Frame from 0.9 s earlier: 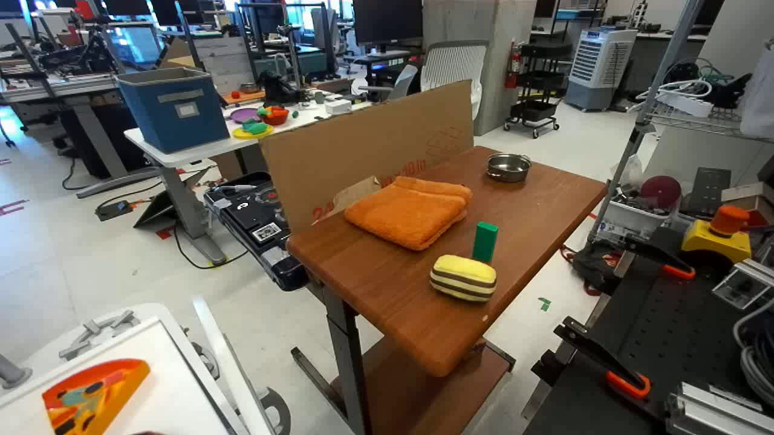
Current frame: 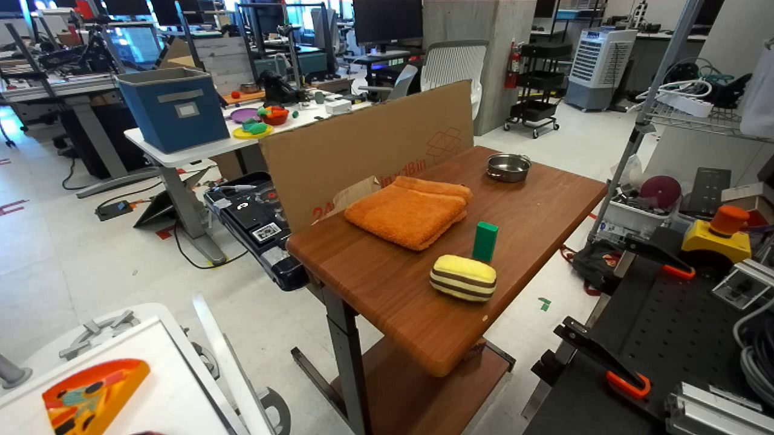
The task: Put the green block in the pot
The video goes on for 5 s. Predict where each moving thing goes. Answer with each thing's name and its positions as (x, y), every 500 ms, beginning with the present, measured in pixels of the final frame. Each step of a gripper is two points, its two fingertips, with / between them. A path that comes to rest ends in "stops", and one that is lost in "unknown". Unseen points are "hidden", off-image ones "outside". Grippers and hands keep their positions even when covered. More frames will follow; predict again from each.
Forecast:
green block: (485, 243) (485, 243) (485, 243) (485, 243) (485, 243) (485, 243) (486, 242) (484, 216) (481, 174) (502, 112) (508, 132)
gripper: outside (527, 69)/(488, 85) (515, 151)/(486, 177) (529, 195)/(507, 229) (522, 211)/(504, 246) (499, 216)/(478, 249) (489, 221)/(474, 243) (492, 239)/(487, 245) (482, 180)/(477, 184) (503, 114)/(498, 117) (509, 136)/(505, 139)

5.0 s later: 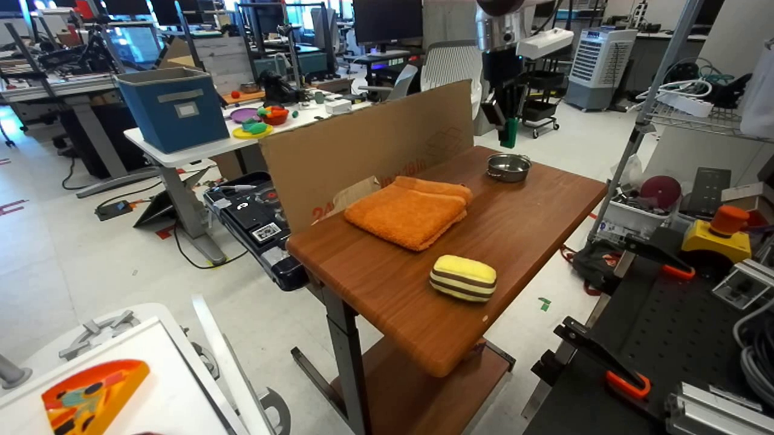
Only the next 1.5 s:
green block: (508, 132) (505, 150) (504, 159) (503, 161)
gripper: (509, 136)/(505, 139) (506, 155)/(503, 158) (506, 159)/(502, 164) (509, 140)/(497, 152)

